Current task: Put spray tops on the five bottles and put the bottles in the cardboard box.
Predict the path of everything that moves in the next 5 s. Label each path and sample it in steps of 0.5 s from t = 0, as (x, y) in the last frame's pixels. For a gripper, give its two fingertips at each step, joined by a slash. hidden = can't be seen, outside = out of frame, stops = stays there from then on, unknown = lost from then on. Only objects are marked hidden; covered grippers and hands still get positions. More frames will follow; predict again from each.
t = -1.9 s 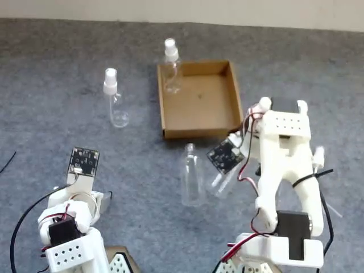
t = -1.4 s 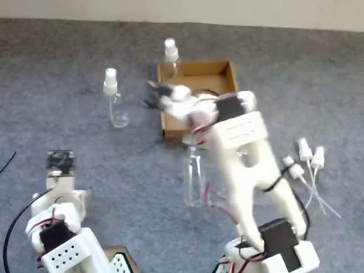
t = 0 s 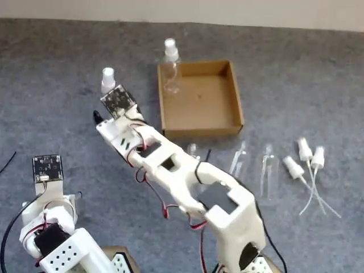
clear bottle with white spray top: (113, 98) (104, 99) (121, 78) (209, 67) (209, 65) (209, 63) (207, 63) (206, 62) (210, 62) (213, 64) (214, 65)
right gripper: (95, 111)/(120, 97) (90, 101)/(110, 91) (108, 86)/(130, 75) (196, 68)/(219, 65) (198, 60)/(220, 60) (199, 53)/(221, 55) (196, 52)/(218, 54) (195, 53)/(217, 55) (197, 53)/(220, 55) (199, 52)/(224, 55) (205, 41)/(230, 43)

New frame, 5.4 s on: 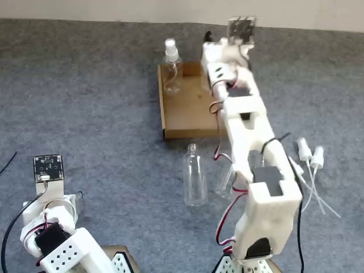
clear plastic bottle: (270, 175) (270, 175) (270, 175) (270, 175) (268, 175) (264, 175) (264, 175) (264, 175) (264, 175) (263, 175) (255, 175)
clear plastic bottle: (233, 172) (233, 172) (233, 172) (233, 172) (233, 172) (233, 172) (233, 172) (233, 172) (233, 172) (232, 171) (225, 169)
white spray top with tube: (307, 182) (307, 182) (306, 182) (305, 182) (298, 182) (284, 183) (281, 189) stops
white spray top with tube: (310, 169) (310, 169) (310, 169) (309, 169) (305, 157) (298, 134) (203, 149) (163, 163) (155, 170) stops
white spray top with tube: (315, 174) (315, 174) (315, 174) (315, 174) (308, 174) (296, 173) (293, 175) stops
right gripper: (209, 32)/(234, 35) (238, 78)/(262, 81) (273, 136)/(294, 138) (299, 152)/(315, 157) (298, 139)/(311, 143) (292, 115)/(304, 118) (192, 129)/(204, 127) (169, 130)/(185, 126) (194, 128)/(214, 125) (250, 169)/(273, 170) (245, 170)/(265, 170)

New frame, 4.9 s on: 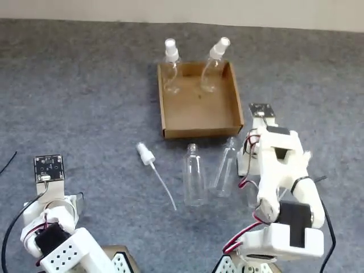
clear plastic bottle: (255, 179) (255, 151) (243, 117) (233, 119) (225, 128) (225, 128) (223, 130) (212, 137) (196, 143) (189, 149) (188, 152)
clear plastic bottle: (224, 169) (234, 170) (233, 170) (233, 170) (233, 170) (233, 170) (233, 170) hidden (233, 170) stops
white spray top with tube: (155, 170) (155, 170) (155, 170) (155, 170) (155, 170) (155, 171) (134, 169) (111, 127) (111, 75) (165, 65) (194, 69)
left gripper: (57, 197)/(82, 195) (60, 192)/(85, 192) (75, 151)/(105, 152) (94, 137)/(125, 138) (118, 147)/(148, 147) (121, 158)/(152, 151) (127, 151)/(139, 152) (111, 112)/(125, 113) (103, 56)/(127, 58) (160, 34)/(187, 38) (189, 33)/(217, 39)
right gripper: (246, 173)/(265, 173) (243, 145)/(264, 145) (229, 110)/(254, 108) (216, 110)/(245, 106) (208, 119)/(239, 113) (207, 119)/(239, 113) (205, 121)/(237, 115) (196, 133)/(225, 125) (180, 141)/(208, 130) (169, 145)/(199, 132) (165, 148)/(196, 132)

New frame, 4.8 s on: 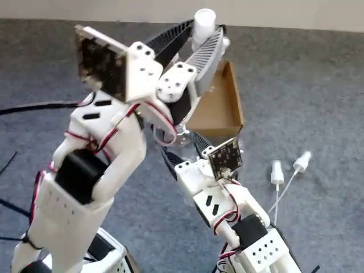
clear plastic bottle: (185, 152) (192, 151) (196, 150) (196, 150) (196, 150) (196, 150) (196, 150) (192, 147) (172, 133) (152, 119) (141, 114)
white spray top with tube: (197, 60) (190, 82) (191, 98) (190, 127) (191, 125) (191, 126) (190, 125) (186, 121) (167, 106) (148, 90) (138, 85)
left gripper: (195, 20)/(223, 27) (181, 52)/(209, 58) (183, 74)/(207, 80) (183, 109)/(205, 118) (175, 87)/(196, 93) (171, 90)/(190, 95) (173, 79)/(192, 86) (164, 88)/(183, 94) (149, 102)/(170, 115) (134, 116)/(158, 135) (125, 125)/(151, 146)
right gripper: (163, 147)/(194, 133) (169, 150)/(199, 130) (175, 146)/(204, 127) (176, 146)/(205, 128) (174, 144)/(205, 127) (174, 140)/(205, 127) (173, 138)/(204, 126) (170, 131)/(201, 124) (151, 119)/(182, 113) (133, 108)/(164, 103) (123, 104)/(154, 99)

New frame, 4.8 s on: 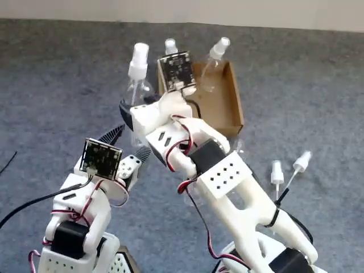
clear plastic bottle: (140, 111) (142, 118) (144, 125) (145, 127) (149, 124) (152, 121) (156, 115) (165, 108) (183, 99) (211, 80) (215, 87)
white spray top with tube: (136, 80) (141, 92) (146, 103) (149, 105) (155, 104) (160, 101) (168, 100) (185, 103) (191, 87) (212, 63) (215, 69)
left gripper: (125, 125)/(150, 147) (127, 125)/(151, 145) (129, 125)/(152, 144) (130, 125)/(154, 143) (134, 124)/(156, 142) (137, 123)/(158, 141) (136, 123)/(157, 138) (129, 125)/(153, 131) (124, 126)/(148, 130) (113, 128)/(138, 129) (109, 128)/(133, 129)
right gripper: (122, 101)/(152, 96) (124, 107)/(155, 103) (127, 114)/(158, 109) (129, 115)/(161, 109) (135, 113)/(168, 107) (139, 111)/(173, 104) (145, 107)/(179, 101) (156, 102)/(188, 101) (172, 94)/(202, 90) (196, 78)/(224, 73) (201, 85)/(227, 83)

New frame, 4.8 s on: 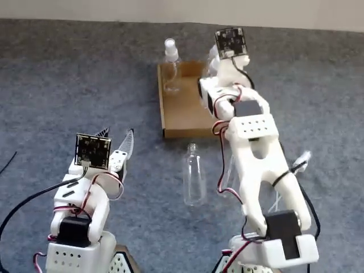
clear plastic bottle: (214, 86) (216, 88) (217, 91) stops
clear plastic bottle: (233, 170) (233, 170) (233, 170) (233, 170) (233, 170) (233, 170) (233, 170) (232, 170) (229, 171) (249, 169) (320, 181)
white spray top with tube: (214, 67) (217, 71) (219, 76) stops
left gripper: (109, 128)/(133, 129) (109, 128)/(133, 129) (109, 128)/(133, 129) (109, 128)/(133, 129) (109, 128)/(133, 129) (109, 128)/(133, 129) (109, 128)/(133, 129) (109, 128)/(133, 129) (109, 128)/(133, 129) (109, 128)/(134, 130) (112, 131)/(139, 134)
right gripper: (200, 83)/(226, 81) (202, 87)/(228, 85) (204, 91)/(229, 89) (206, 95)/(231, 92) (207, 92)/(233, 89) (212, 81)/(238, 79) (223, 96)/(248, 94) (222, 143)/(246, 142) (220, 166)/(240, 165) (240, 160)/(260, 161) (312, 165)/(330, 172)

